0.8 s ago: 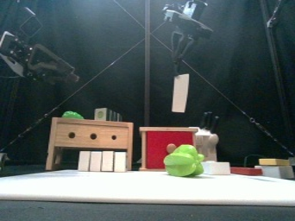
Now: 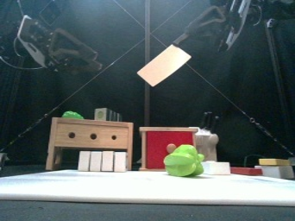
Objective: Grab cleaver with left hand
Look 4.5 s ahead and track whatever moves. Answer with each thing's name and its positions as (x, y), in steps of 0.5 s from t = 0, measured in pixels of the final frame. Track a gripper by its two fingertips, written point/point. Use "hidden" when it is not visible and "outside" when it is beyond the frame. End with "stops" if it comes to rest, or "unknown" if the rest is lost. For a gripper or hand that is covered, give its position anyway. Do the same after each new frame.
toy cleaver with black handle: (166, 63) (168, 63) (168, 63) (168, 62) (167, 69) (155, 82) (158, 89) (157, 89) (156, 87) (154, 84)
left gripper: (101, 68)/(97, 61) (152, 57)/(144, 60) (152, 64)/(147, 65) (153, 71)/(150, 69) (149, 73)/(147, 72) (142, 69)/(140, 68) (142, 84)/(140, 82) (141, 87)/(139, 85) (139, 85)/(137, 83) (136, 80)/(134, 79)
right gripper: (186, 33)/(188, 36) (187, 32)/(189, 35) (187, 32)/(189, 35) (187, 31)/(189, 34) (193, 43)/(195, 46) (194, 84)/(196, 87) (192, 80)/(195, 84) (191, 76)/(194, 79) (190, 72)/(192, 76) (189, 70)/(192, 74)

